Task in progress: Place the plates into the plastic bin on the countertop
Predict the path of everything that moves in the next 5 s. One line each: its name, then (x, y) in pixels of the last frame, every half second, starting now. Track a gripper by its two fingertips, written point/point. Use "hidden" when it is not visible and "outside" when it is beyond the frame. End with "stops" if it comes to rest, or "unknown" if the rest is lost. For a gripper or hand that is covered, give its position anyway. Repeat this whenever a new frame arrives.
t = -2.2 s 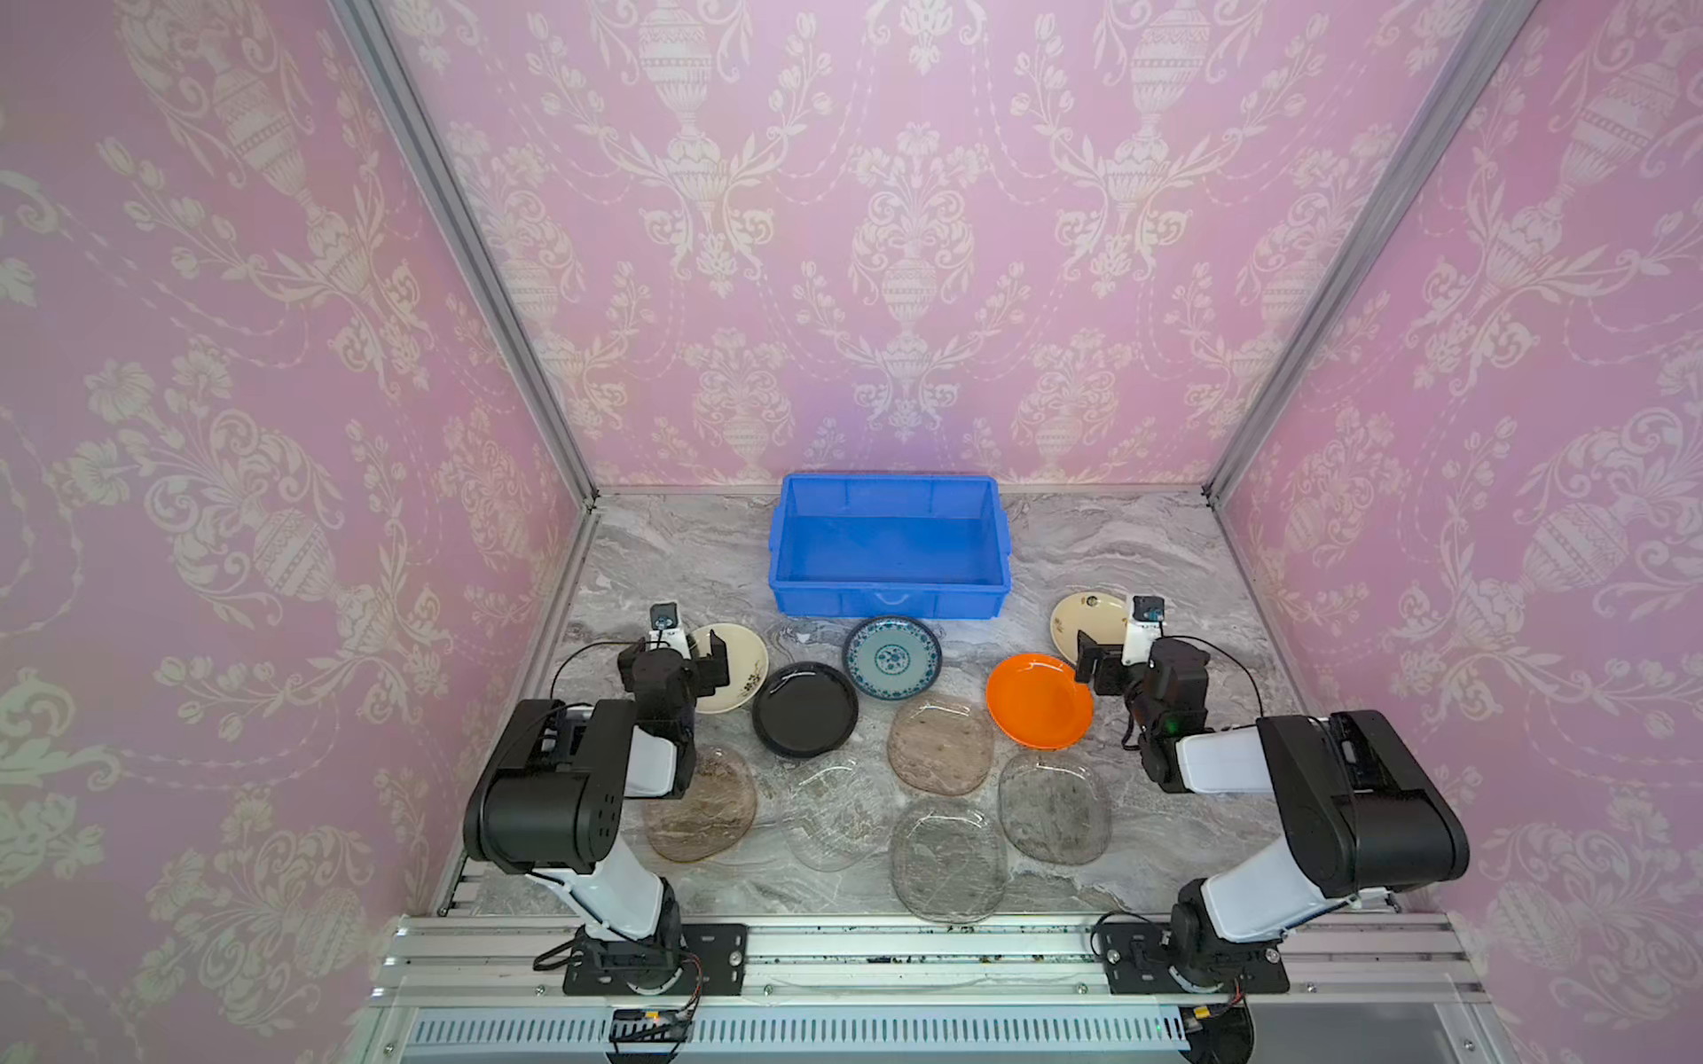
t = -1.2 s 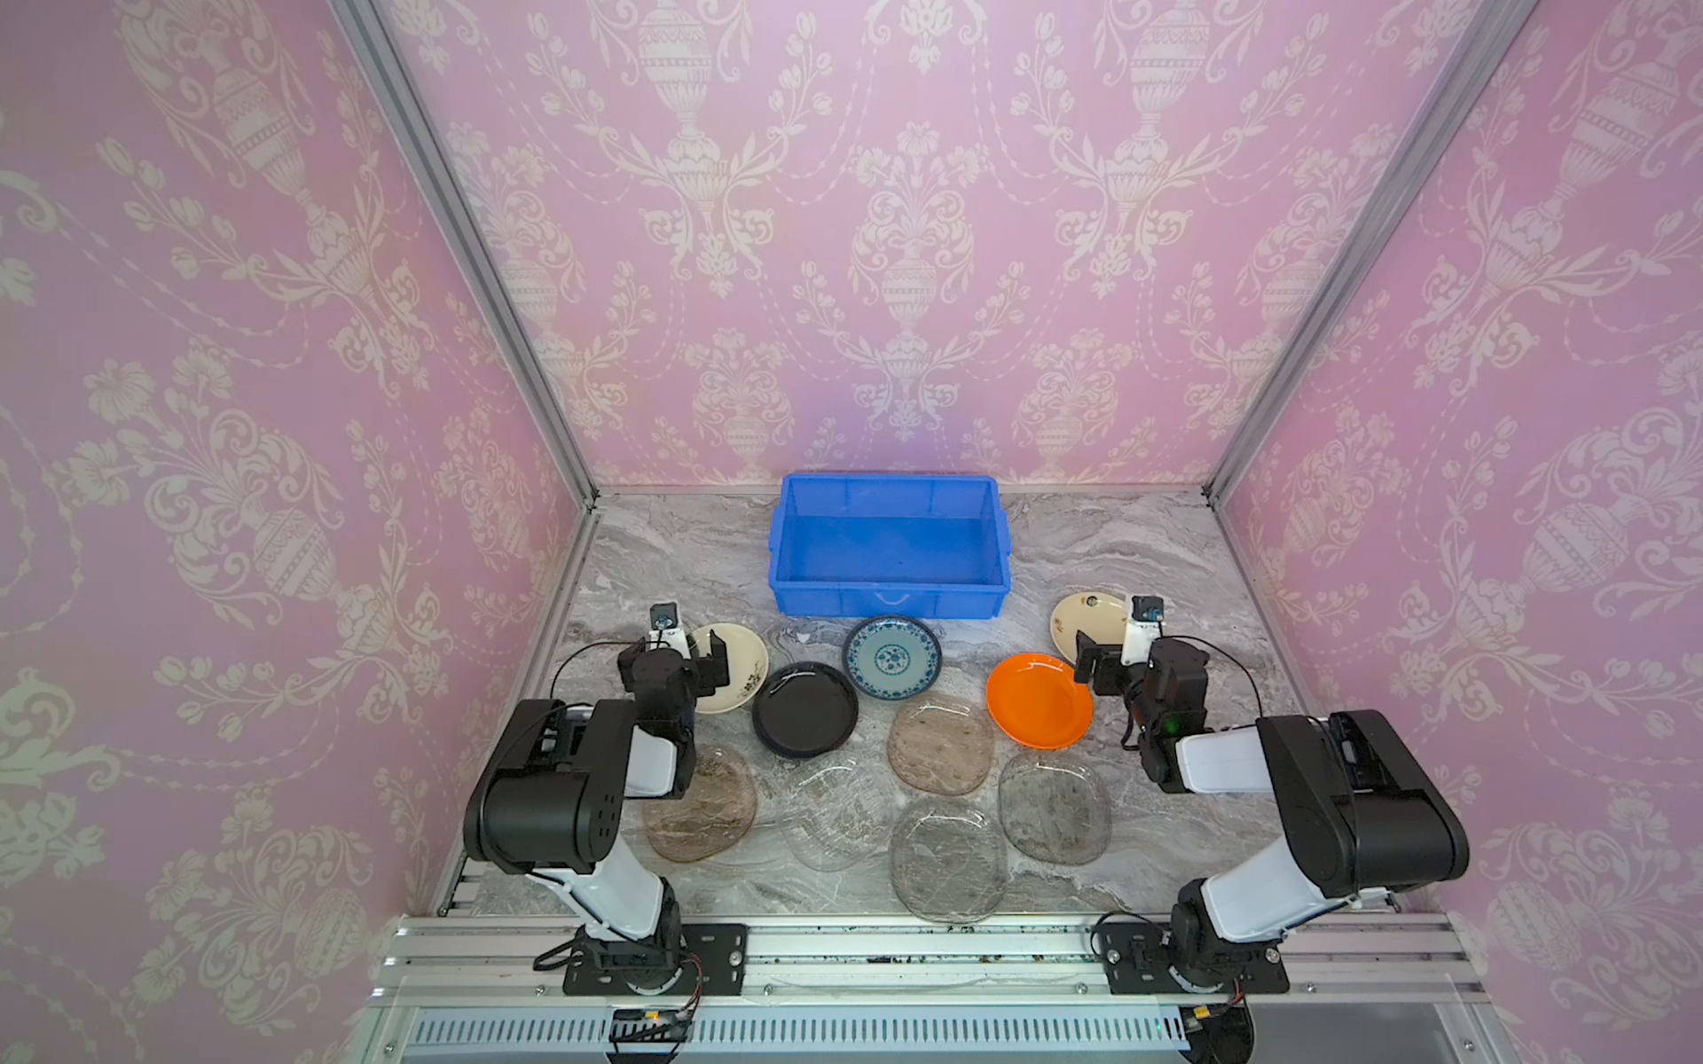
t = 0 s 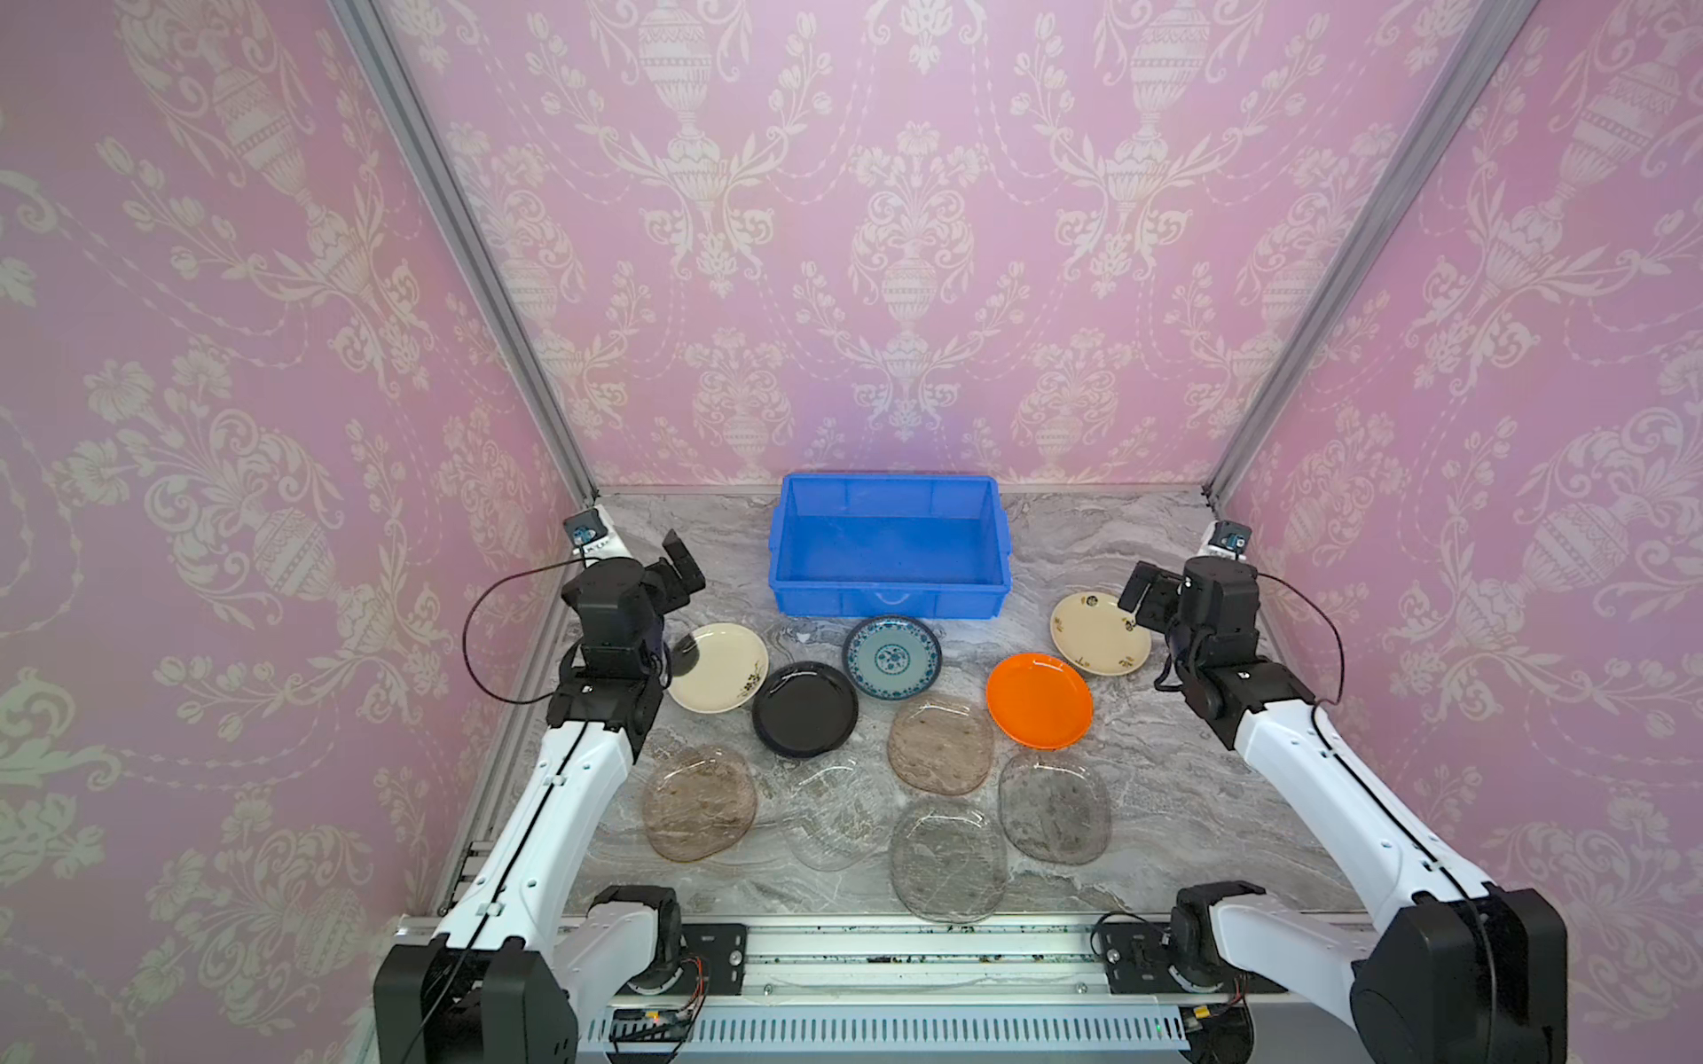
gray translucent plate: (1054, 806) (1054, 806) (1054, 806) (1054, 806) (1054, 806) (1054, 806) (1053, 804) (1051, 797) (1048, 770) (1033, 704) (924, 539)
robot's left gripper: (604, 566)/(675, 537) (735, 576)/(794, 559) (807, 603)/(861, 594) (819, 614)/(873, 606) (822, 613)/(874, 606) (824, 615)/(875, 606) (824, 613)/(876, 604) (824, 615)/(876, 607) (826, 598)/(880, 592) (803, 572)/(859, 564) (800, 520)/(850, 509)
robot's right gripper: (1142, 568)/(1213, 591) (1141, 634)/(1180, 662) (1107, 698)/(1144, 720) (1093, 776)/(1128, 793) (1089, 806)/(1114, 820) (1086, 801)/(1107, 814) (1093, 805)/(1105, 812) (1099, 807)/(1099, 807) (1112, 815)/(1113, 816) (1091, 706)/(1091, 706) (973, 536)/(973, 536)

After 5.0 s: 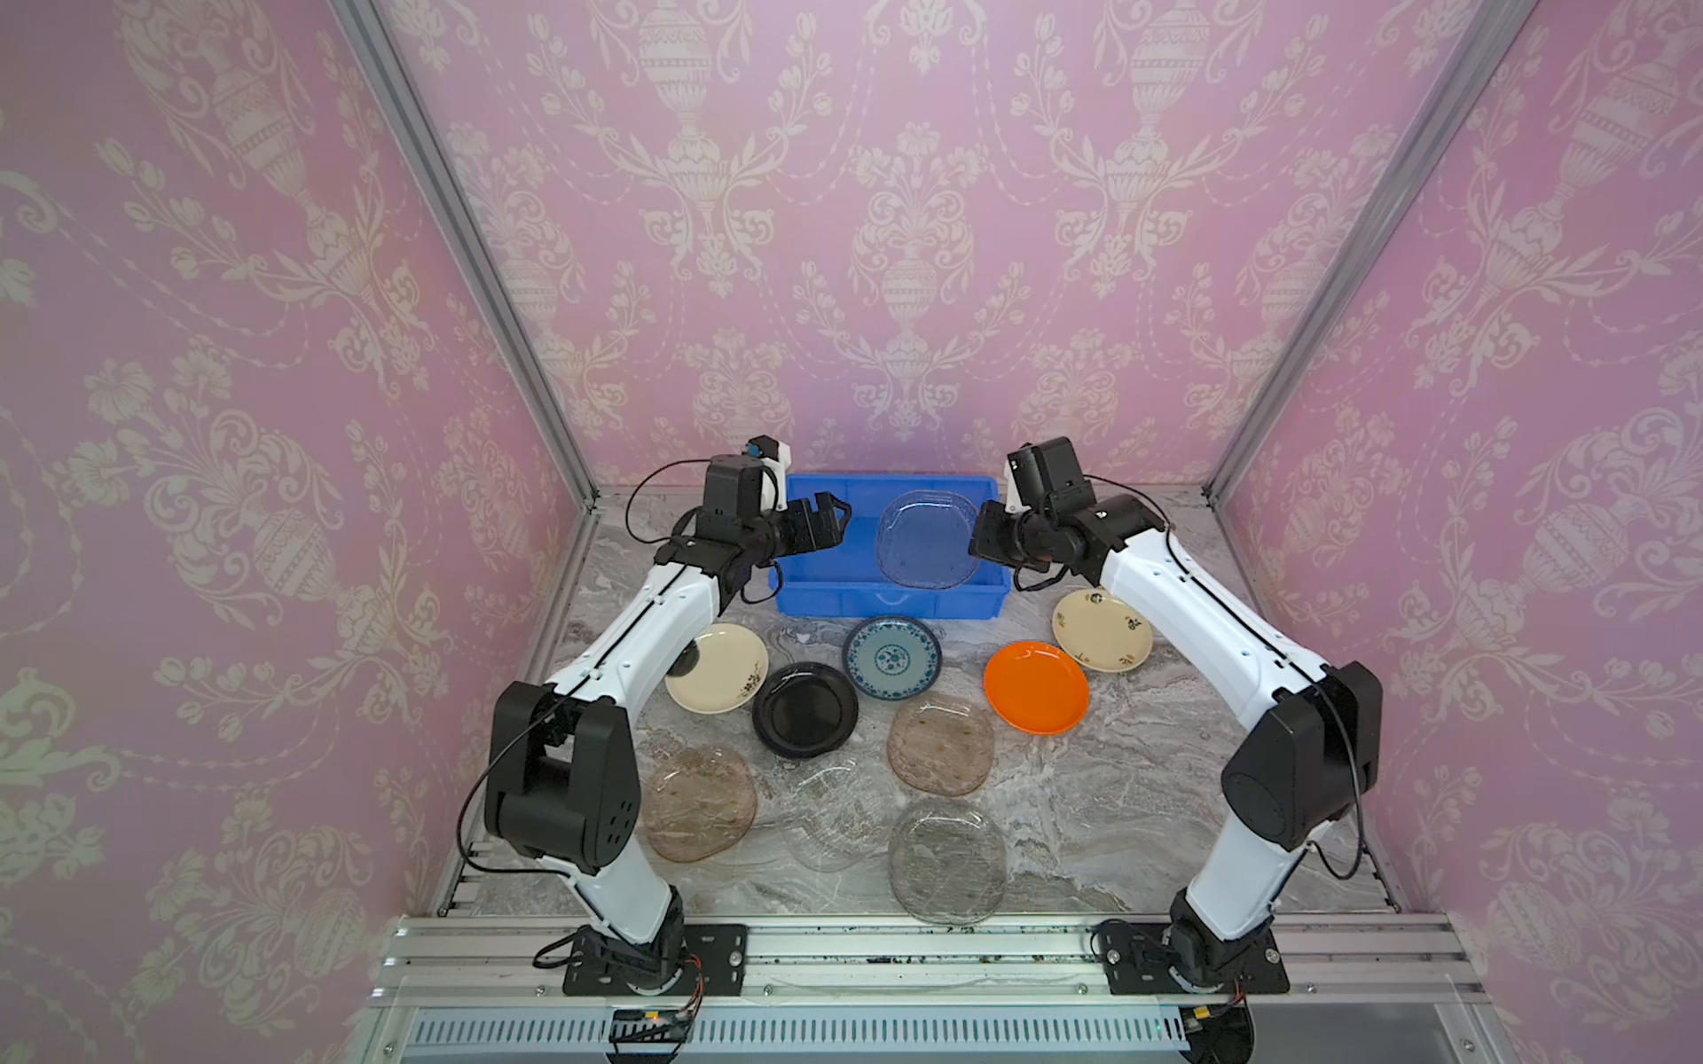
robot's left gripper: (797, 521)/(848, 510) (834, 519)/(864, 512) (855, 514)/(861, 512) (873, 510)/(875, 510) (890, 523)/(892, 522) (899, 532)/(901, 531) (907, 546)/(909, 545) (895, 549)/(926, 536) (887, 519)/(936, 505) (880, 523)/(935, 518) (872, 589)/(925, 582)
robot's right gripper: (977, 540)/(978, 540) (947, 525)/(947, 525) (939, 522)/(940, 522) (951, 521)/(957, 524) (982, 507)/(1010, 522) (1009, 536)/(1035, 552) (1054, 618)/(1081, 636) (1083, 666)/(1108, 688) (1128, 664)/(1148, 689) stops

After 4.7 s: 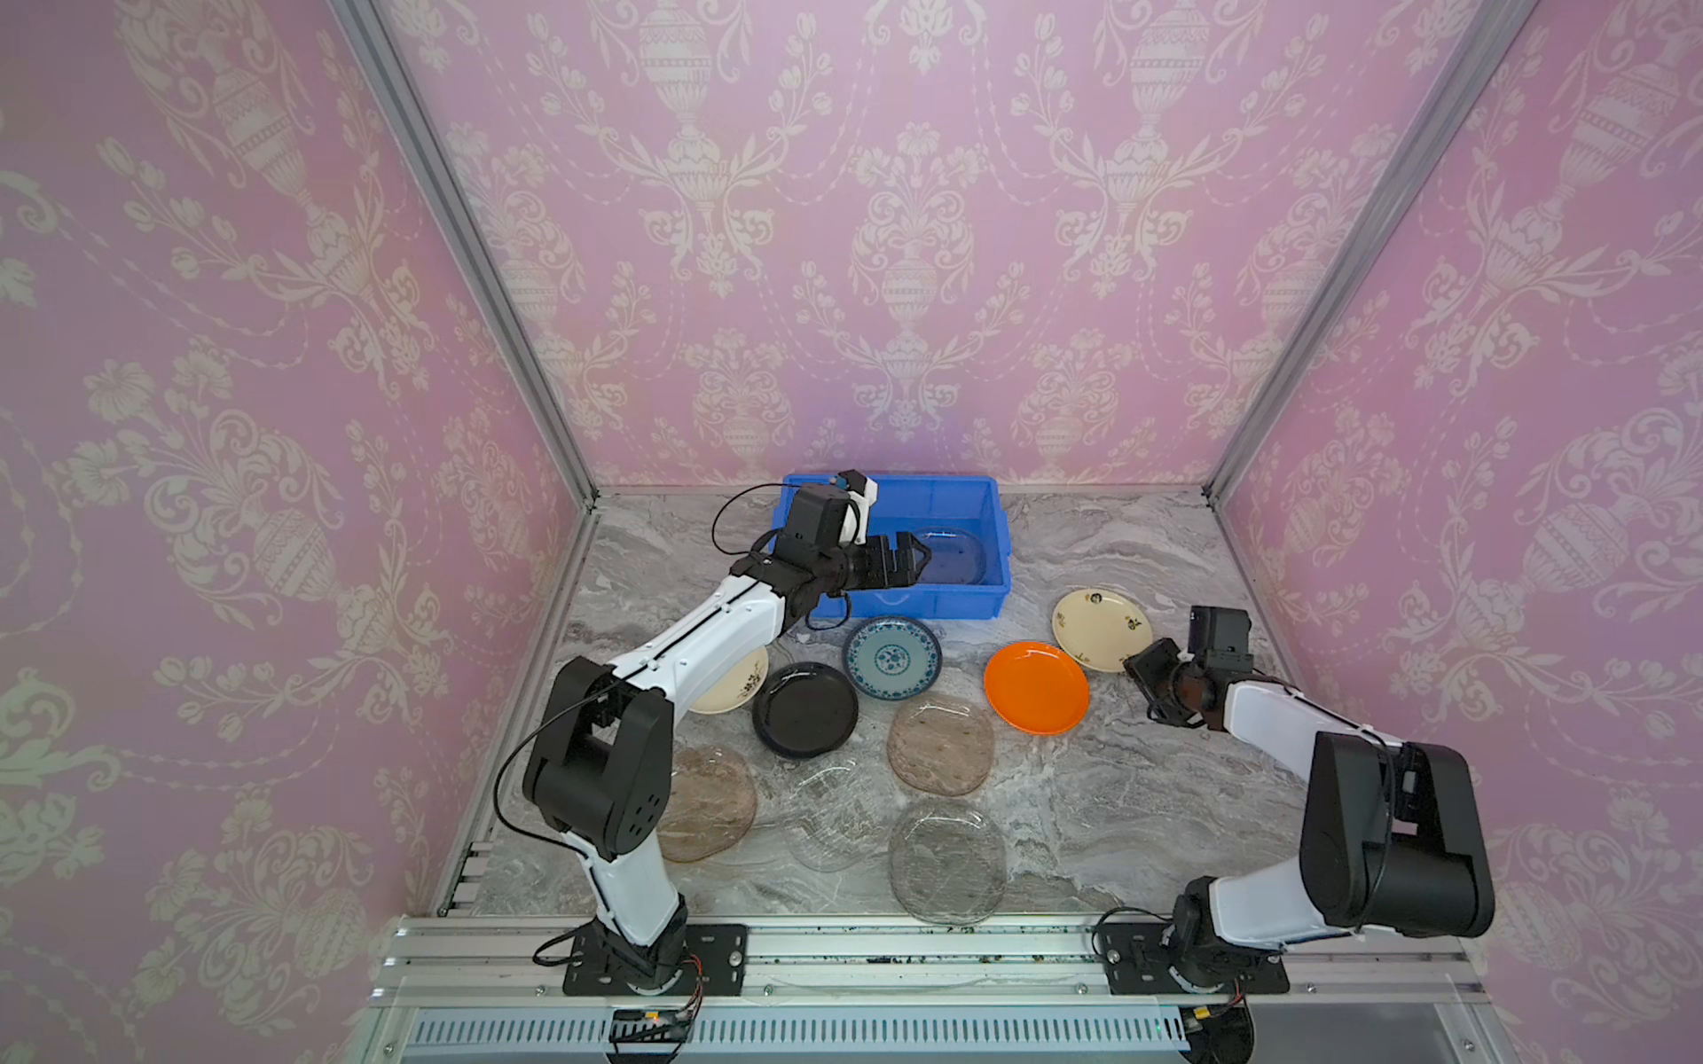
cream patterned plate: (1102, 630) (1102, 630) (1102, 630) (1100, 629) (1097, 626) (1113, 608) (1104, 559) (998, 545) (950, 545) (926, 551) (899, 518)
robot's left gripper: (874, 559)/(928, 554) (874, 583)/(927, 577) (875, 582)/(927, 576) (877, 582)/(929, 577) (878, 583)/(930, 577) (877, 573)/(931, 568) (895, 561)/(942, 555) (914, 553)/(948, 543) (917, 545)/(925, 541) (896, 544)/(898, 542) (849, 553)/(872, 526)
robot's right gripper: (1127, 662)/(1143, 685) (1124, 659)/(1137, 679) (1124, 650)/(1133, 665) (1127, 657)/(1131, 664) (1130, 654)/(1131, 657) (1145, 640)/(1146, 642) (1144, 586)/(1145, 587) (1046, 560)/(1047, 561) (997, 555)/(999, 556) (964, 543)/(973, 551) (937, 524)/(938, 525)

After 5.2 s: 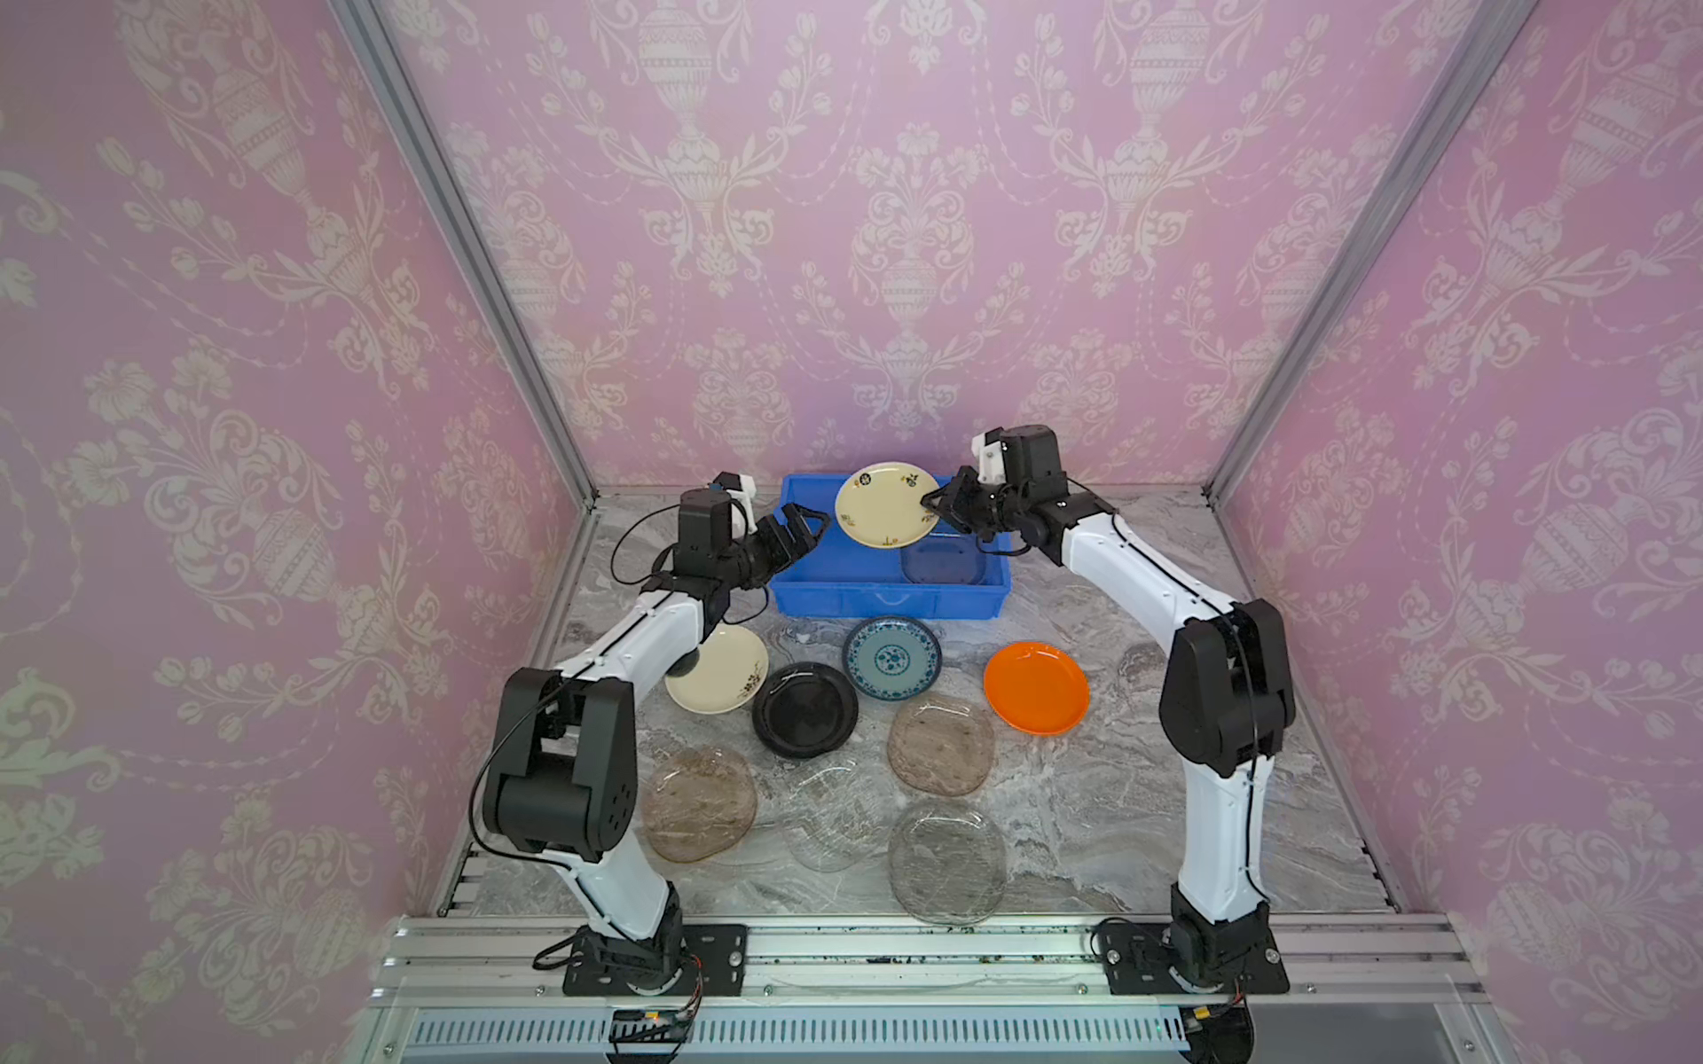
cream patterned plate: (889, 505) (853, 528) (837, 555) stops
robot's left gripper: (790, 547)/(828, 519) (767, 543)/(816, 523) (767, 553)/(816, 533) (767, 551)/(816, 531) (768, 552)/(816, 532) (807, 559)/(859, 546) (851, 627)/(902, 624) (854, 684)/(905, 685) stops
robot's right gripper: (923, 500)/(924, 501) (890, 535)/(892, 536) (863, 554)/(864, 555) (856, 543)/(876, 556) (861, 537)/(881, 548) (915, 482)/(940, 489) (974, 630)/(1000, 631) (1013, 801)/(1033, 804) (997, 837)/(1016, 841) (992, 847)/(1006, 850) (986, 849)/(995, 851)

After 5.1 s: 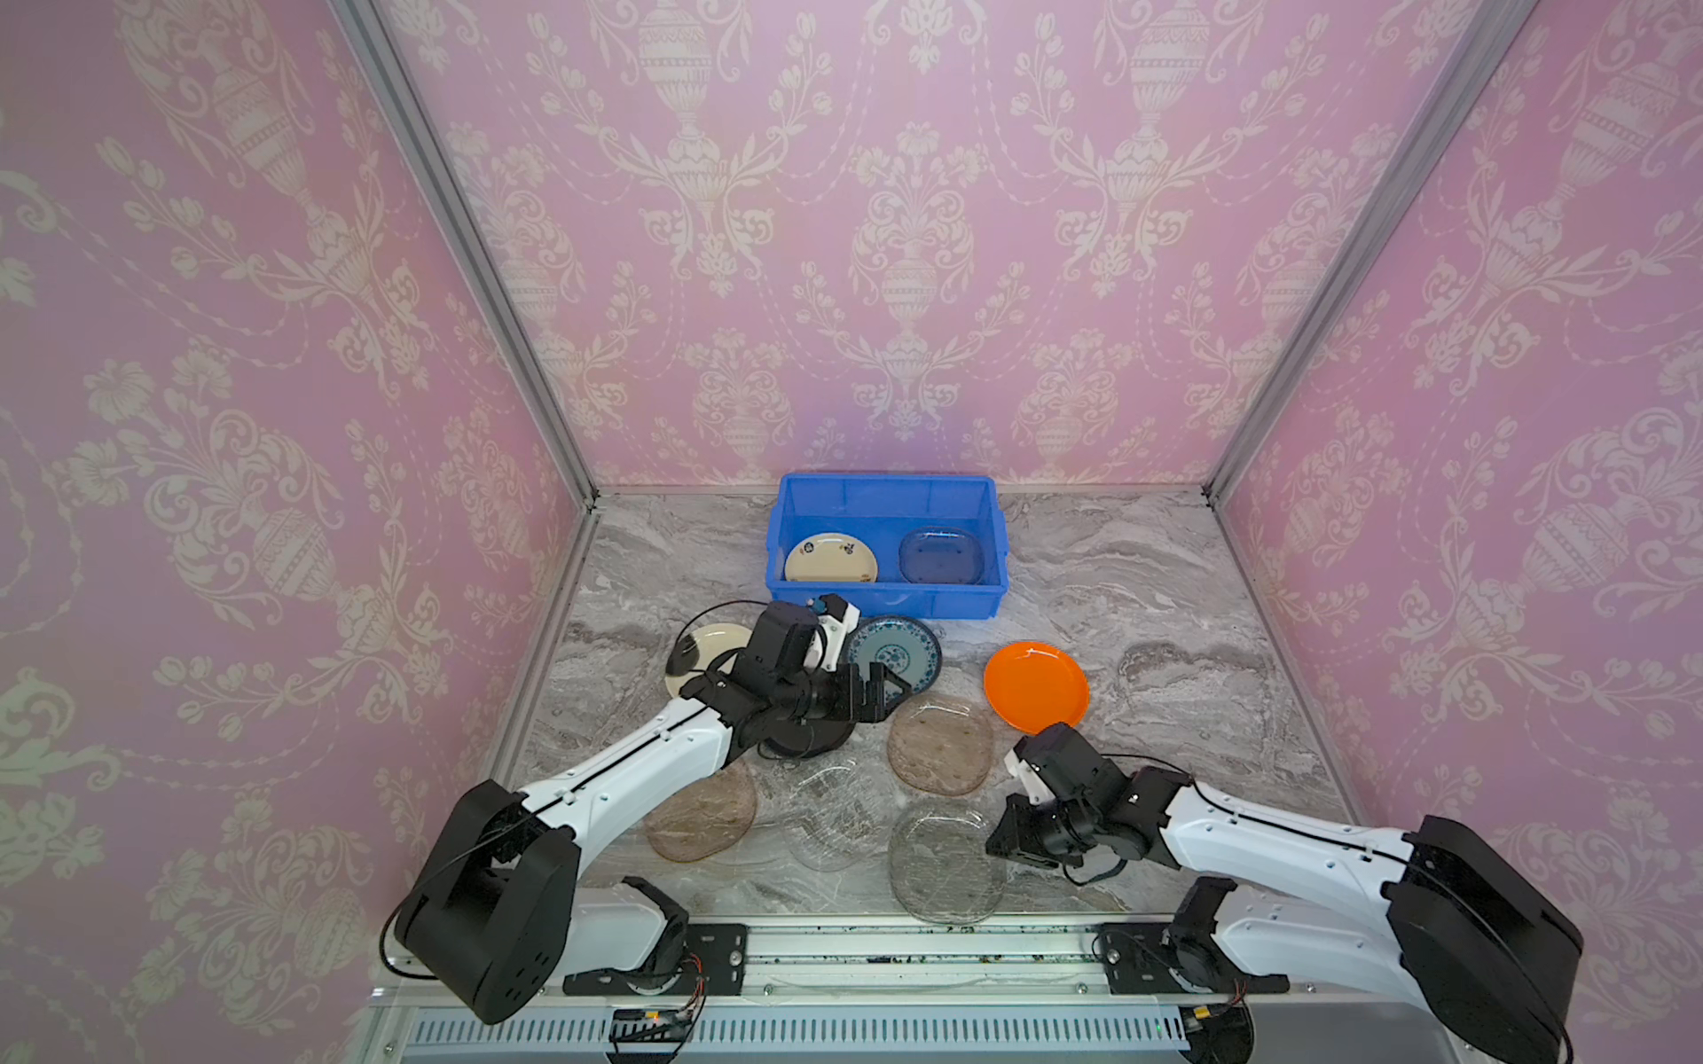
gray translucent plate: (947, 859) (953, 859) (952, 861) (962, 862) (928, 723) (904, 616) (893, 592) (887, 582) (901, 553) (918, 525) (933, 535)
robot's left gripper: (858, 692)/(909, 692) (860, 696)/(911, 695) (860, 694)/(912, 693) (863, 683)/(915, 684) (851, 618)/(902, 619) (840, 575)/(880, 572) (847, 574)/(867, 570) (858, 563)/(865, 561) (871, 536)/(875, 535) (887, 502)/(890, 500) (908, 517)/(911, 515)
robot's right gripper: (988, 850)/(995, 852) (1002, 857)/(1010, 859) (995, 854)/(998, 855) (1014, 864)/(1015, 864) (983, 696)/(984, 696) (953, 608)/(954, 608) (932, 590)/(933, 591) (929, 587)/(930, 587) (954, 544)/(970, 554) (987, 520)/(1004, 532) (994, 513)/(1010, 526)

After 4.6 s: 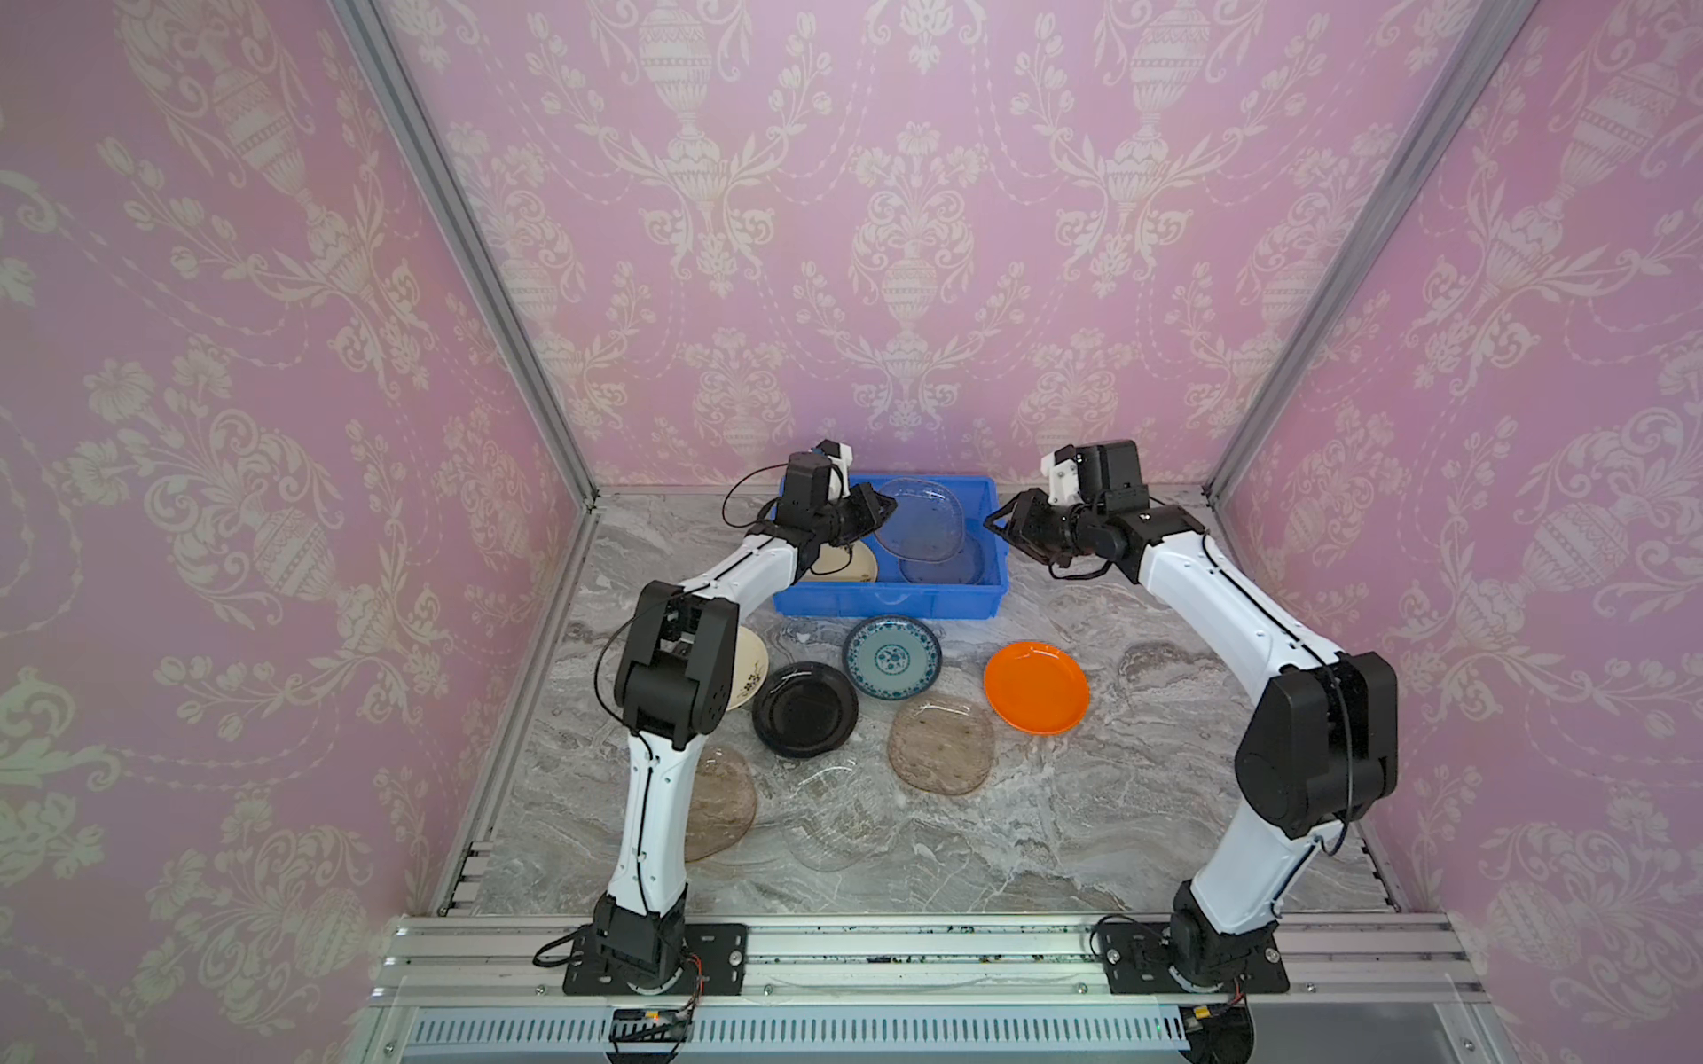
gray translucent plate: (921, 524) (937, 537) (940, 542) (943, 546) stops
robot's left gripper: (890, 504)/(894, 502) (908, 517)/(912, 515) (919, 516)/(922, 514) (918, 525)/(925, 522) (911, 522)/(928, 517) (894, 518)/(920, 514) (890, 547)/(922, 542) (865, 468)/(923, 465) (857, 596)/(909, 587) (863, 653)/(913, 648) (875, 643)/(922, 637)
robot's right gripper: (987, 521)/(1004, 534) (994, 510)/(1010, 523) (992, 511)/(1007, 524) (989, 509)/(1004, 522) (989, 514)/(1003, 528) (985, 517)/(1000, 531) (974, 528)/(988, 539) (986, 571)/(1004, 579) (1021, 653)/(1041, 661) (1085, 701)/(1101, 714) (1080, 713)/(1092, 726)

